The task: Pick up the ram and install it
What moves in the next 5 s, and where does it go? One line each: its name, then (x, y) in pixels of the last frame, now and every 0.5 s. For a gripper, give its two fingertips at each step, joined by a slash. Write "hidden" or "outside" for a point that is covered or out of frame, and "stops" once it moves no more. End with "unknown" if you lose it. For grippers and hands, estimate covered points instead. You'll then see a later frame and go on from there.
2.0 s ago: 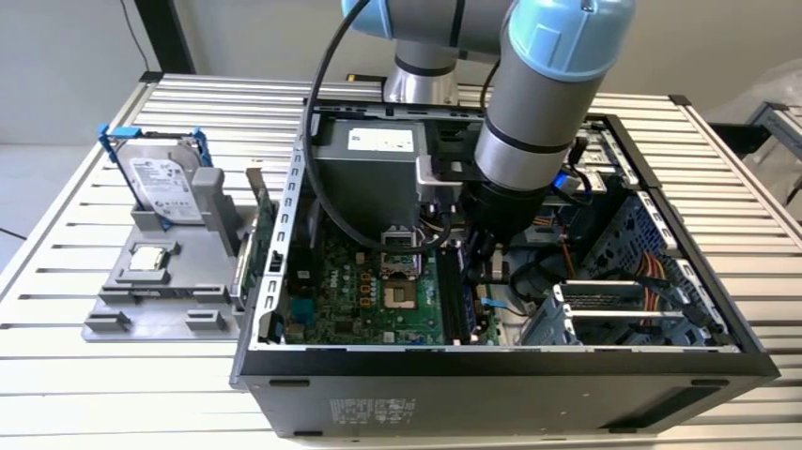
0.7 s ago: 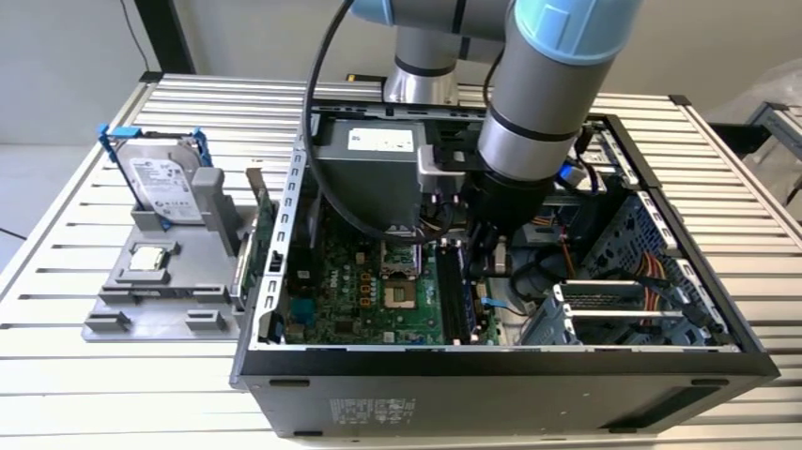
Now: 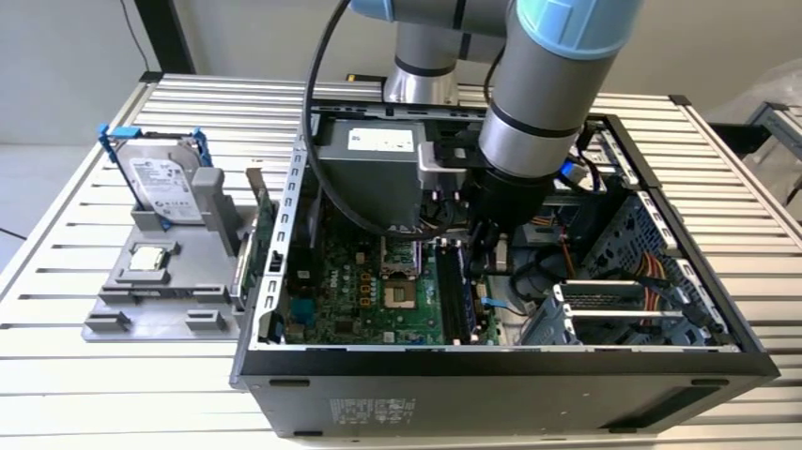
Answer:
gripper: (471, 274)/(471, 274) (472, 271)/(472, 271) (472, 271)/(472, 271) (473, 269)/(473, 269) (474, 267)/(474, 267) (474, 265)/(474, 265) (475, 264)/(475, 264) (476, 261)/(476, 261) (477, 258)/(477, 258) (478, 255)/(478, 255) (480, 250)/(480, 250)

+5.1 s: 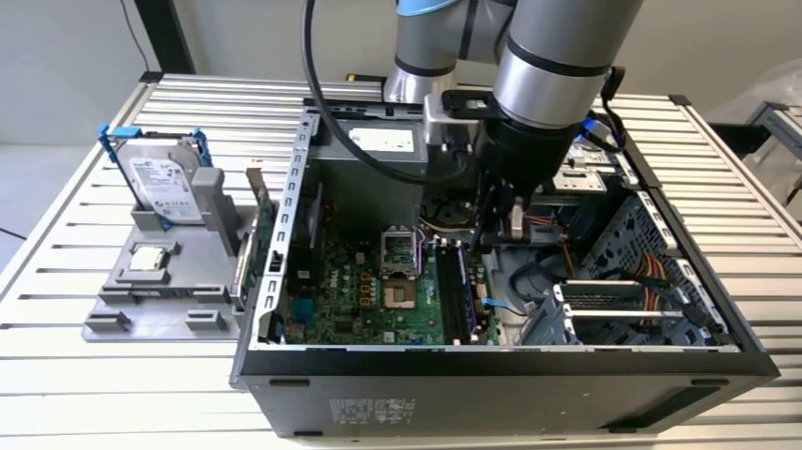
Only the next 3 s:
gripper: (480, 249)/(480, 249) (481, 246)/(481, 246) (482, 244)/(482, 244) (484, 240)/(484, 240) (486, 234)/(486, 234) (487, 230)/(487, 230) (488, 227)/(488, 227)

